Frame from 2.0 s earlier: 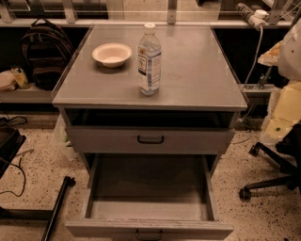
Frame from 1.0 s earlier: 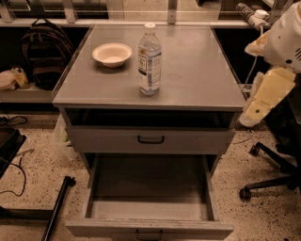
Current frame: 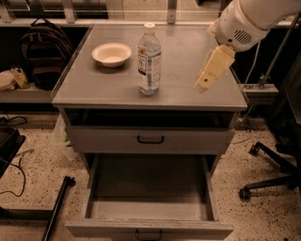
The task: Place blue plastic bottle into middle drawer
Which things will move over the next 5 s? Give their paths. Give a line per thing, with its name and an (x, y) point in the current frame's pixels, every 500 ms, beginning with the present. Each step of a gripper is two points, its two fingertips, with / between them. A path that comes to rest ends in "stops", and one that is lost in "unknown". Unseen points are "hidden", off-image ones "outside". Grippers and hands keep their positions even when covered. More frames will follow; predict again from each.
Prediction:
robot gripper with yellow fingers: (199, 89)/(208, 30) (196, 88)/(206, 30) (193, 87)/(205, 29) (182, 83)/(194, 29) (171, 80)/(183, 30) (159, 79)/(172, 32) (146, 78)/(160, 33) (141, 77)/(154, 36) (138, 75)/(151, 37) (138, 68)/(146, 42) (138, 67)/(146, 42)

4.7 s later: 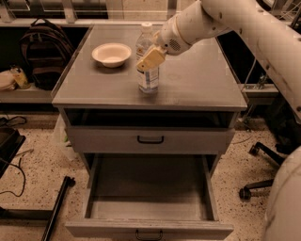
clear plastic bottle with blue label: (148, 59) (148, 59) (148, 57) (150, 54) (150, 56) (151, 67) (157, 94) (162, 126) (164, 164) (164, 166) (166, 173)
robot gripper with yellow fingers: (138, 67)/(146, 42) (138, 67)/(146, 42) (139, 65)/(146, 40) (141, 64)/(149, 33) (141, 68)/(149, 35) (142, 80)/(151, 45) (147, 108)/(156, 72) (151, 139)/(161, 106) (155, 175)/(165, 145) (155, 177)/(165, 147) (158, 185)/(161, 156)

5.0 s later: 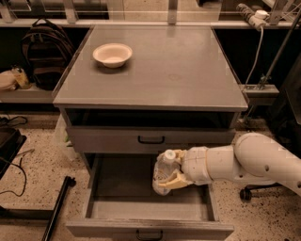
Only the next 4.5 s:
clear plastic bottle with blue label: (166, 173) (167, 176) (167, 179) (167, 181) (166, 182) (165, 184) (166, 186) stops
robot gripper with yellow fingers: (158, 185)/(161, 156) (160, 187)/(161, 161) (160, 189)/(161, 165) (161, 191)/(161, 167) (160, 192)/(159, 169) (160, 193)/(159, 172) (160, 195)/(160, 174) stops

